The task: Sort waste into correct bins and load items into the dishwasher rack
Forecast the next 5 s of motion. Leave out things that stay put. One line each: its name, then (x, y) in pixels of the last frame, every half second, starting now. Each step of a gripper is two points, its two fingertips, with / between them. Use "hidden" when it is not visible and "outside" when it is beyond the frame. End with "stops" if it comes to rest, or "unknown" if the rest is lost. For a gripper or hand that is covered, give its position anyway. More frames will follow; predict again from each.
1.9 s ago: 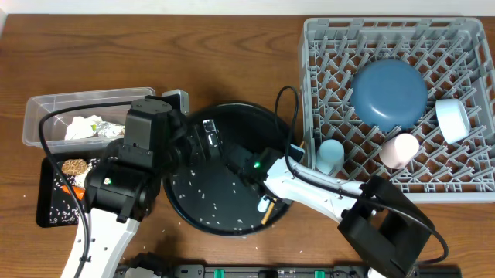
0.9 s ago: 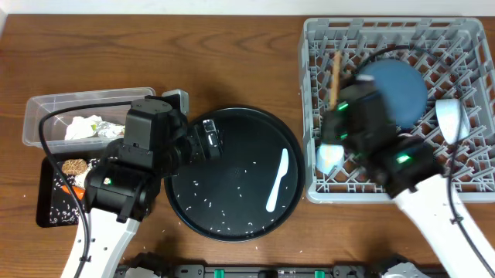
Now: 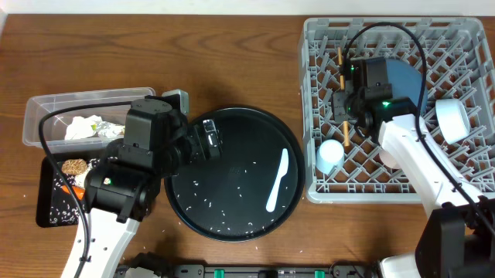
wooden chopstick: (343, 97) (342, 114) stops
light blue plastic knife: (278, 180) (278, 180) (278, 180) (278, 180) (278, 180) (277, 179) (276, 178) (276, 170) (276, 159) (291, 134) (344, 107)
right gripper: (341, 107)/(346, 107) (337, 107)/(350, 107) (289, 151)/(302, 153) (269, 172)/(283, 175) (269, 176)/(283, 180) (270, 180)/(281, 184) (271, 182)/(279, 184) (272, 178)/(278, 180) (273, 172)/(279, 172) (288, 151)/(294, 151) (339, 126)/(345, 127)

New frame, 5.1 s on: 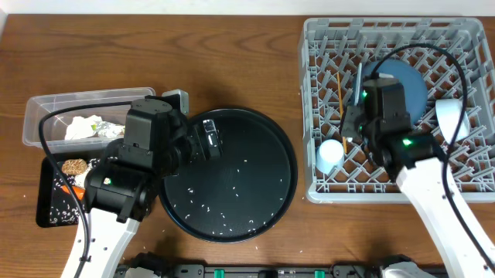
light blue plastic knife: (355, 102) (338, 110) stops
right gripper: (349, 121)/(355, 122) (335, 114)/(341, 114) (343, 114)/(356, 115) (405, 160)/(455, 159) (428, 189)/(492, 188) (429, 196)/(492, 201) (413, 174)/(468, 181) (380, 147)/(428, 154) (362, 157)/(412, 157) stops

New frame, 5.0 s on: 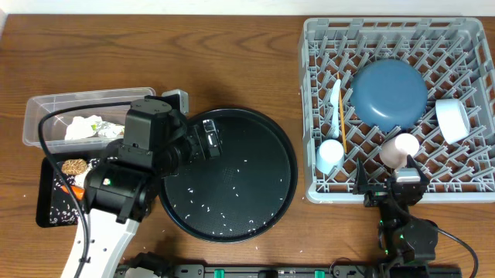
left gripper: (209, 125)/(214, 154) (163, 159)/(190, 178) (126, 200)/(168, 203) (137, 186)/(177, 185) (151, 150)/(188, 154) (141, 155)/(179, 155) (129, 157)/(169, 154) stops

